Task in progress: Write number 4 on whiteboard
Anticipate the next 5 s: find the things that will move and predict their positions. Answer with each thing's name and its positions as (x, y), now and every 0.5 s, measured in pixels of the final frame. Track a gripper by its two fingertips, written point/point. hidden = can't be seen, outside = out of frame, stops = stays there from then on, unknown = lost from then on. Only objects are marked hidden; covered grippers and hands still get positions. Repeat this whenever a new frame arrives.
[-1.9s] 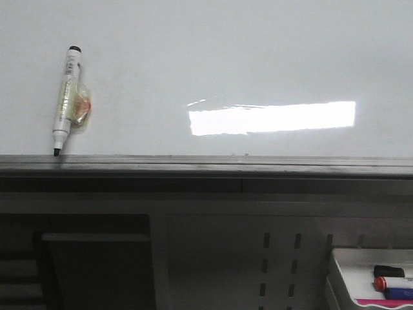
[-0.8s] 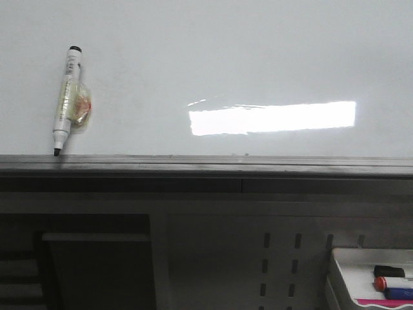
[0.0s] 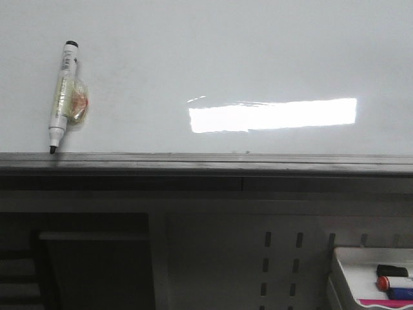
black whiteboard marker with taped magnet: (65, 97) (65, 97) (65, 97) (65, 97) (70, 97) (101, 89) (144, 74) (145, 74) (144, 71) (149, 42) (166, 18)
left gripper: outside outside outside outside (91, 120)/(64, 99) (99, 124)/(82, 105) (126, 119)/(115, 87) (134, 120)/(122, 83) (132, 115)/(117, 75) (109, 80)/(82, 33) (50, 38)/(13, 0)
right gripper: outside outside outside outside outside outside (309, 50)/(355, 46) (171, 50)/(223, 46) (144, 58)/(170, 57) (151, 28)/(177, 28) (165, 11)/(185, 11)

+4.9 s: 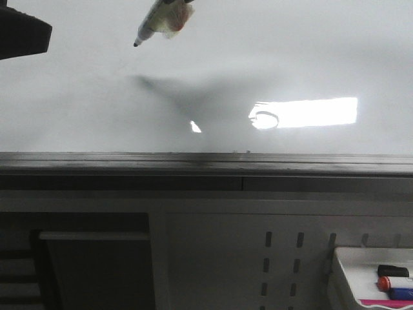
black whiteboard marker with taped magnet: (166, 8) (165, 61) (178, 38) (183, 23) (154, 46) (125, 68) (89, 70) (47, 58) (58, 75) (63, 77) (67, 79)
left gripper: (50, 38)/(13, 0) (50, 38)/(13, 0) (50, 38)/(13, 0) (55, 46)/(19, 7) (80, 79)/(50, 42) (104, 113)/(82, 77) (95, 116)/(75, 80) (63, 98)/(44, 62) (65, 101)/(68, 51) (36, 54)/(34, 25) (8, 8)/(0, 0)
right gripper: (166, 0)/(187, 0) (157, 54)/(178, 54) (174, 29)/(194, 28) (180, 13)/(201, 10) (147, 33)/(173, 30) (114, 54)/(144, 49) outside outside outside outside outside

